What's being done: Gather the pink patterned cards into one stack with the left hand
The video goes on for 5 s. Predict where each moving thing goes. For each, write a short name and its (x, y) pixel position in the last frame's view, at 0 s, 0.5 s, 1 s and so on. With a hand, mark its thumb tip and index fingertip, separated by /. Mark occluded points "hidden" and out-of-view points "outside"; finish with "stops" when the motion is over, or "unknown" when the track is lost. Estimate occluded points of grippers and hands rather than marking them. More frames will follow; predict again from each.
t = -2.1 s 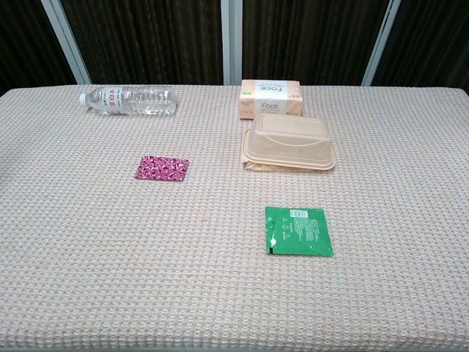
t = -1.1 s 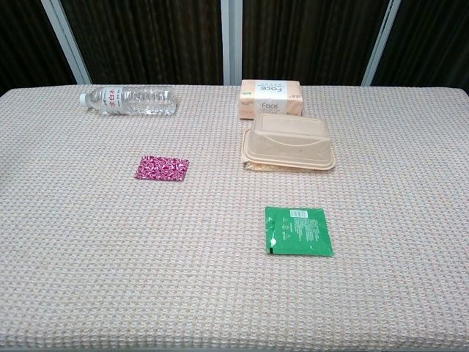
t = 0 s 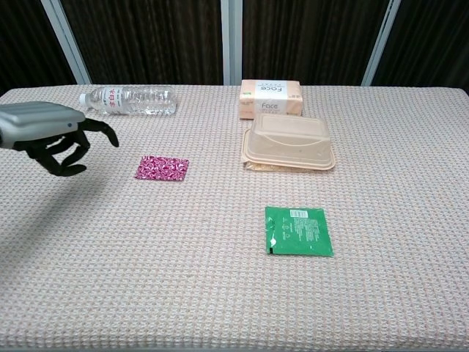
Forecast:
pink patterned card: (162, 168) (162, 168) (162, 169) (163, 187) (162, 200) stops
pink patterned card: hidden hidden hidden (161, 175) (161, 175) (161, 175) (139, 176) (106, 176) stops
grey robot hand with black fingers: (85, 168)/(116, 145) (115, 166)/(143, 153) (131, 171)/(158, 161) (130, 188)/(160, 179) (130, 181)/(161, 172) (144, 182)/(172, 173) (125, 184)/(153, 174) (89, 183)/(119, 174) (115, 175)/(144, 147) (138, 180)/(158, 155) (147, 182)/(163, 157)

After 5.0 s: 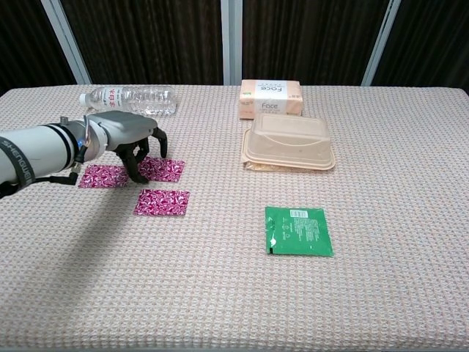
pink patterned card: (160, 169) (158, 169) (155, 175) (149, 188) (158, 198) (162, 200) (161, 203) stops
grey robot hand with black fingers: (147, 182)/(163, 157) (148, 183)/(162, 158) (143, 186)/(158, 161) (135, 201)/(152, 174) (148, 212)/(160, 184) (151, 214)/(163, 187) (150, 216)/(163, 188) (134, 203)/(148, 175) (101, 183)/(114, 156) (96, 191)/(108, 165) (99, 189)/(111, 163)

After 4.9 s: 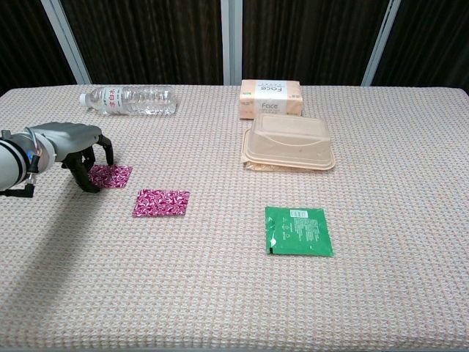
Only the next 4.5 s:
pink patterned card: (106, 176) (111, 172) (140, 180) (159, 195) (165, 202) stops
grey robot hand with black fingers: (98, 190)/(110, 164) (103, 185)/(114, 160) (132, 194)/(144, 168) (150, 209)/(162, 182) (155, 216)/(167, 189) (153, 214)/(164, 187) (154, 215)/(164, 188) (148, 202)/(160, 172) (127, 145)/(136, 111) outside

